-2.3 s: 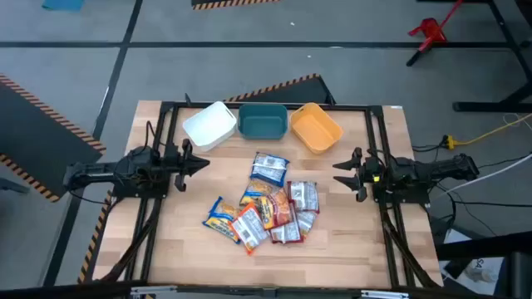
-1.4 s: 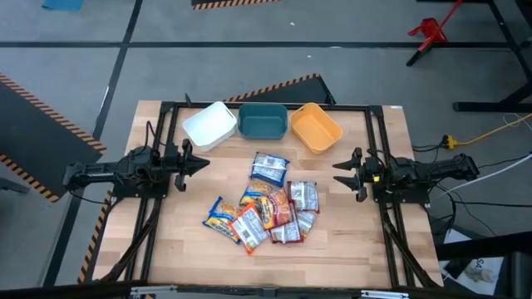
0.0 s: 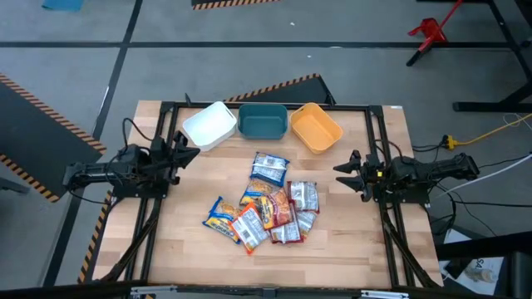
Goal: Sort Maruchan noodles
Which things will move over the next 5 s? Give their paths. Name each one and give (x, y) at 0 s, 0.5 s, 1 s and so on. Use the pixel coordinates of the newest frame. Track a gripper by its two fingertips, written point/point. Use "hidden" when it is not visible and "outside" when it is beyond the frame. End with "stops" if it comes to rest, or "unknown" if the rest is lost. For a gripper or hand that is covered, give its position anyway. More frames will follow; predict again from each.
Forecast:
dark red noodle packet: (303, 196) (303, 196) (303, 197) (302, 197) (300, 197) (298, 196) (293, 191) (292, 181) (297, 177) (299, 181) (298, 183)
robot's right gripper: (336, 178)/(333, 169) (316, 180)/(318, 168) (313, 194)/(316, 178) (319, 192)/(313, 176) (316, 196)/(308, 181) (307, 192)/(303, 184) (303, 187)/(303, 187) (305, 171)/(305, 171) (304, 152)/(304, 152) (303, 173)/(303, 167) (312, 188)/(314, 170)

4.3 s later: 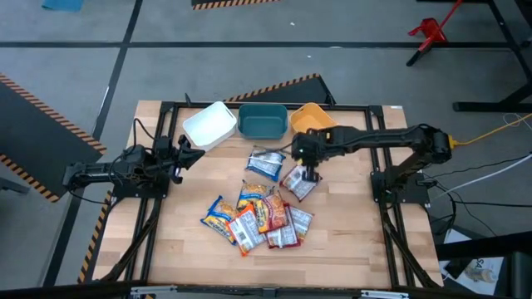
dark red noodle packet: (300, 181) (299, 182) (297, 182) (294, 180) (296, 169) (297, 158) (298, 147) (312, 130) (323, 117) (326, 119) (329, 122)
robot's right gripper: (301, 162)/(301, 161) (312, 187)/(313, 170) (313, 189)/(313, 171) (310, 182)/(311, 175) (308, 178)/(308, 178) (309, 167)/(309, 167) (310, 144)/(310, 144) (323, 117)/(323, 117) (327, 115)/(328, 115) (324, 117)/(324, 117) (328, 123)/(328, 123)

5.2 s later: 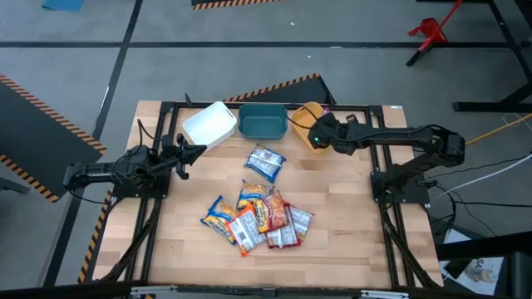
dark red noodle packet: (329, 123) (327, 125) (324, 130) (322, 132) (320, 133) (317, 134) (313, 134) stops
robot's right gripper: (329, 123)/(329, 123) (328, 124)/(328, 124) (316, 131)/(322, 127) (310, 135)/(318, 127) (311, 138)/(318, 130) (310, 140)/(317, 132) (307, 142)/(313, 134) (302, 133)/(307, 124) (310, 130)/(316, 122) (316, 146)/(320, 137) (303, 127)/(308, 117)

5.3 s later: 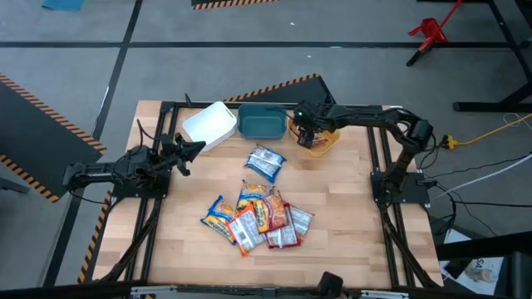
dark red noodle packet: (271, 212) (271, 212) (271, 212) (271, 212) (271, 212) (271, 212) (271, 212) (271, 212) (273, 195) (279, 183) (286, 177)
robot's right gripper: (304, 130)/(308, 121) (308, 129)/(314, 121) (290, 144)/(293, 136) (284, 187)/(279, 175) (285, 196)/(273, 181) (280, 201)/(267, 189) (278, 200)/(271, 193) (276, 193)/(276, 193) (282, 173)/(282, 173) (288, 159)/(288, 159) (298, 139)/(298, 139)

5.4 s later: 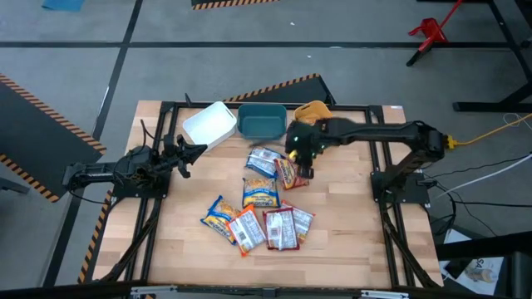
dark red noodle packet: (291, 172) (290, 172) (289, 172) (290, 172) (289, 171) (288, 163) (290, 143) stops
robot's right gripper: (293, 165)/(293, 158) (288, 191)/(282, 172) (292, 191)/(281, 176) (288, 186)/(285, 181) (286, 183)/(286, 183) (291, 158)/(291, 158) (303, 124)/(303, 124) (301, 130)/(301, 126) (296, 139)/(300, 121) (293, 137)/(297, 120) (292, 141)/(295, 126)

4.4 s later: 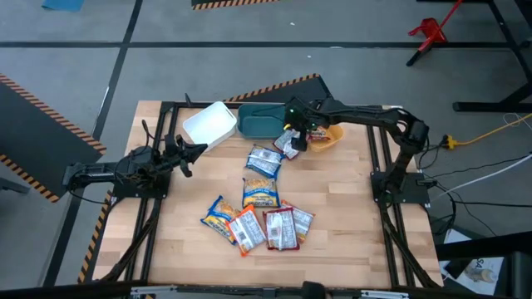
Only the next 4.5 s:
dark red noodle packet: (288, 144) (289, 143) (289, 144) (290, 148) (290, 151) (297, 140) (318, 123) (324, 125) stops
robot's right gripper: (292, 139)/(296, 122) (292, 140)/(296, 124) (294, 137)/(296, 132) (296, 138)/(296, 138) (293, 145)/(293, 145) (300, 129)/(300, 129) (322, 110)/(322, 110) (333, 118)/(333, 118) (329, 120)/(329, 120) (325, 123)/(326, 120)

